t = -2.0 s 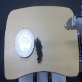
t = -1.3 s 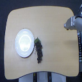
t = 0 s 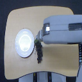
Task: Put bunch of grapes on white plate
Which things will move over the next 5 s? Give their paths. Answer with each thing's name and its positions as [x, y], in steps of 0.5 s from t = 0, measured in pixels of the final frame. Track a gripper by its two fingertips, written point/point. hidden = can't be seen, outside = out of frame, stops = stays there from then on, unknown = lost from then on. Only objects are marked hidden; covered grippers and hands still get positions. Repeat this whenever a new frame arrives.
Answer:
bunch of dark grapes: [39, 50] [39, 50] [39, 50] [39, 50] [39, 50] [39, 50] [39, 50] [39, 50] [39, 50] [40, 49] [41, 48]
robot gripper: [39, 41]/[47, 41] [30, 49]/[37, 49] [28, 53]/[36, 53] [30, 51]/[38, 51] [33, 49]/[40, 49] [35, 48]/[43, 48] [36, 48]/[43, 48] [36, 48]/[42, 48] [37, 48]/[41, 48] [39, 47]/[41, 47] [39, 46]/[42, 46]

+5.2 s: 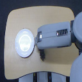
bunch of dark grapes: [41, 48] [41, 46] [38, 42] [32, 41] [26, 42] [23, 43] [22, 43] [24, 43] [24, 43] stops
robot gripper: [40, 46]/[42, 46] [39, 44]/[41, 44] [37, 41]/[39, 41] [31, 40]/[33, 40] [24, 41]/[26, 41] [21, 42]/[23, 42] [21, 42]/[23, 42] [21, 42]/[25, 42] [21, 40]/[27, 40] [20, 37]/[28, 37] [20, 32]/[28, 32]

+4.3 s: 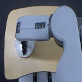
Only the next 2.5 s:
robot gripper: [20, 39]/[27, 39] [20, 34]/[28, 34] [20, 28]/[28, 29] [22, 24]/[30, 24] [35, 27]/[43, 27] [50, 28]/[58, 28]

